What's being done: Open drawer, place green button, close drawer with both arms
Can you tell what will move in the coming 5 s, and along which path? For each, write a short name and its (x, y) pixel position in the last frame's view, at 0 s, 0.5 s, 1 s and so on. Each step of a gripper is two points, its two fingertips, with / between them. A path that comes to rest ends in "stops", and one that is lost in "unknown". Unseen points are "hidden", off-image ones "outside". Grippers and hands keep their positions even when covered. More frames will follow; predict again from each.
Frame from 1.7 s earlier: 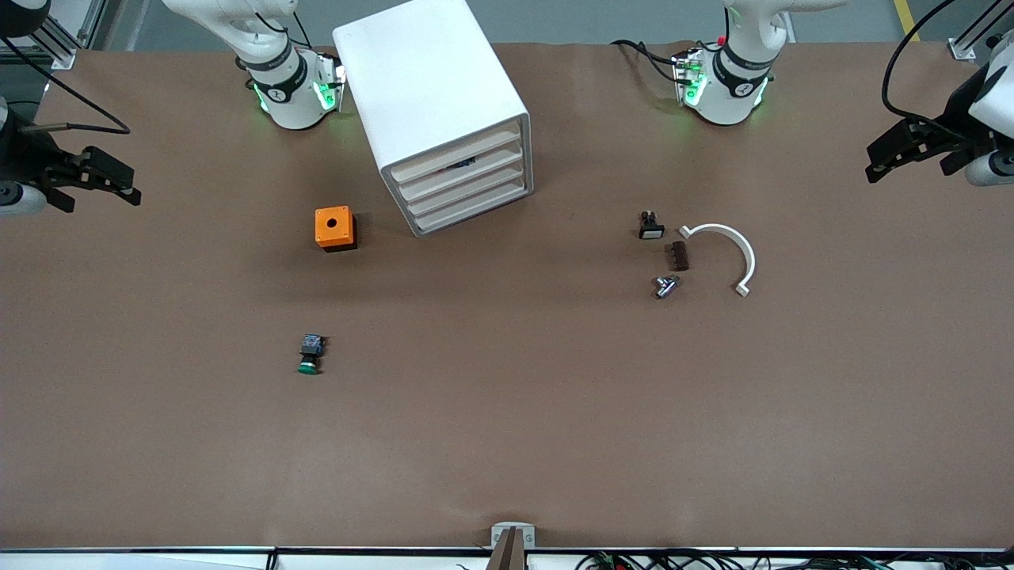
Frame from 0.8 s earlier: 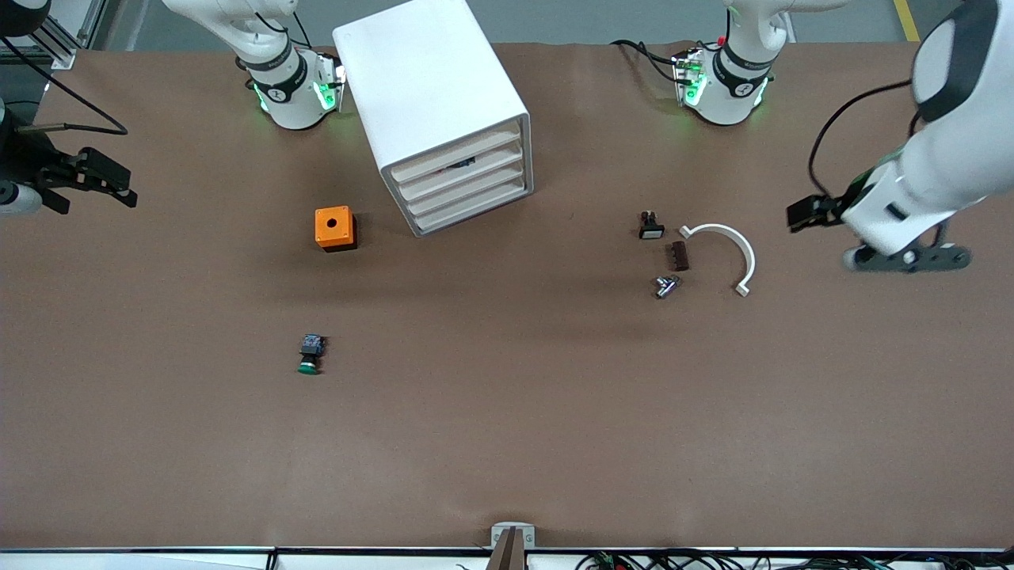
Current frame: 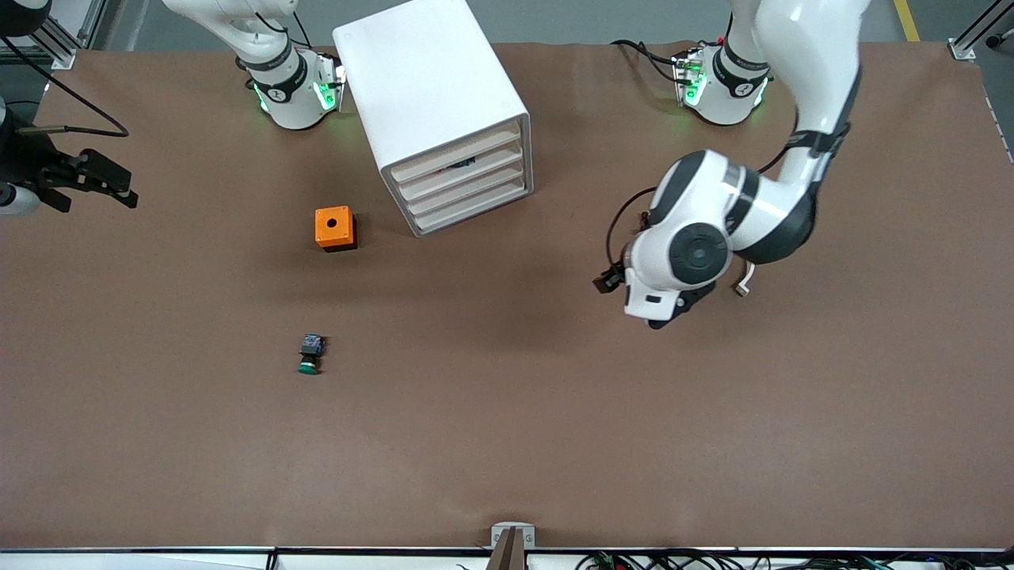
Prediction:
white drawer: (453, 157) (453, 157) (453, 157) (453, 157) (453, 157) (453, 157) (453, 157) (466, 188) (478, 217) stops
robot's left gripper: (607, 276)/(645, 249) (541, 277)/(558, 237) (510, 258)/(509, 218) (491, 233)/(486, 210) (475, 213)/(469, 191) (468, 196)/(465, 183) (469, 192)/(468, 187) (483, 227)/(482, 221) (498, 271)/(495, 258) (520, 304)/(508, 263) (599, 331)/(593, 279)
robot's right gripper: (72, 207)/(134, 203) (74, 207)/(135, 203) (70, 206)/(132, 203) (64, 206)/(125, 203) (81, 236)/(140, 234) (132, 289)/(183, 293) (229, 318)/(273, 324) (279, 333)/(319, 340) (294, 336)/(332, 343) (313, 337)/(336, 341) (311, 337)/(328, 339)

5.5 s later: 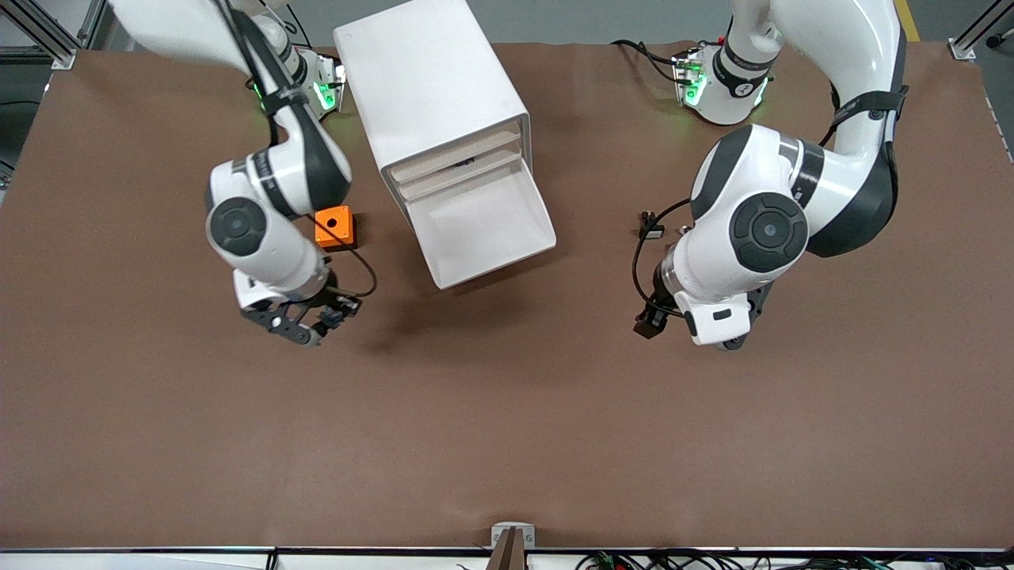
green push button: (322, 325) (412, 278) (459, 254) (483, 243) (485, 243) hidden hidden hidden hidden hidden hidden
white drawer: (480, 222) (480, 222) (480, 222) (480, 222) (480, 222) (473, 204) (462, 178) (453, 157) stops
robot's left gripper: (640, 320)/(665, 273) (661, 324)/(701, 291) (609, 313)/(650, 287) (556, 302)/(595, 279) (529, 290)/(566, 270) (507, 280)/(543, 261) (474, 244)/(509, 224) (456, 212)/(490, 192) (471, 243)/(502, 217) (596, 327)/(628, 292) (748, 314)/(791, 281)
robot's right gripper: (333, 304)/(349, 311) (422, 264)/(436, 276) (471, 242)/(483, 255) (492, 233)/(502, 247) (480, 224)/(503, 249) (381, 239)/(427, 257) (239, 264)/(294, 267) (135, 253)/(192, 251) (103, 246)/(161, 244) (97, 247)/(156, 245) (90, 233)/(152, 229)

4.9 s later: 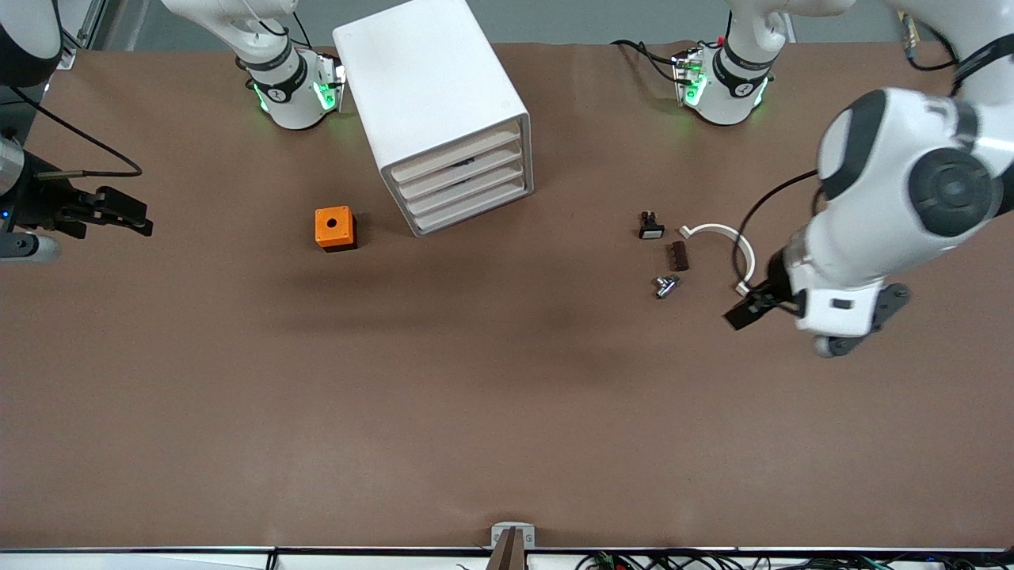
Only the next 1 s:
robot's left gripper: (730, 318)/(773, 283) (834, 273)/(888, 247) (899, 219)/(968, 209)
robot's right gripper: (88, 233)/(149, 230) (74, 225)/(137, 222) (71, 204)/(136, 200)

